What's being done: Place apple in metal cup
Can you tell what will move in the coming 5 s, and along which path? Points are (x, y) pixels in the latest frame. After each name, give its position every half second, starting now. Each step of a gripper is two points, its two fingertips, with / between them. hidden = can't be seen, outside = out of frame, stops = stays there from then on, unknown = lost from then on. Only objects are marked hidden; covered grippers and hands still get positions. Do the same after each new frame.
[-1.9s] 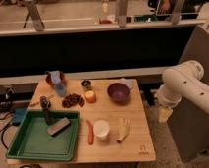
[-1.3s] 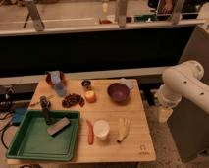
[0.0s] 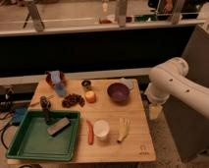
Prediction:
robot's right gripper: (153, 118)/(146, 95) (149, 115)/(140, 93) (142, 112)/(132, 90) (135, 110)/(124, 89) (126, 107)/(115, 87) (123, 105)/(110, 86) (118, 104)/(105, 86) (115, 103)/(100, 86) (111, 101)/(96, 85) (107, 100)/(92, 85) (106, 99)/(91, 84)

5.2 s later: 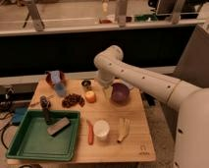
red-yellow apple: (90, 97) (90, 97) (90, 97) (90, 97) (90, 97) (90, 97) (90, 96) (91, 95) (91, 94) (91, 92) (91, 91)
robot's right gripper: (108, 99)/(95, 82) (107, 101)/(100, 83) (98, 102)/(93, 83) (100, 102)/(97, 84) (97, 104)/(95, 86) (96, 103)/(92, 87) (95, 104)/(91, 88) (95, 105)/(90, 89) (94, 106)/(90, 90) (94, 103)/(91, 95) (93, 98)/(92, 96)

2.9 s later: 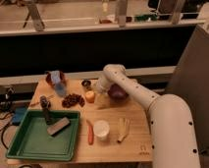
red-yellow apple: (90, 97) (91, 95) (91, 94) (91, 93) (91, 91) (91, 90) (92, 89) (92, 87) (92, 86) (90, 85) (85, 86)
robot's right gripper: (95, 104)/(91, 88) (95, 105)/(91, 89) (94, 106)/(90, 90) (94, 104)/(91, 94) (93, 100)/(93, 98) (93, 93)/(92, 91) (92, 89)/(91, 87) (92, 87)/(92, 85) (94, 85)/(93, 83) (94, 84)/(94, 83) (87, 85)/(87, 83)

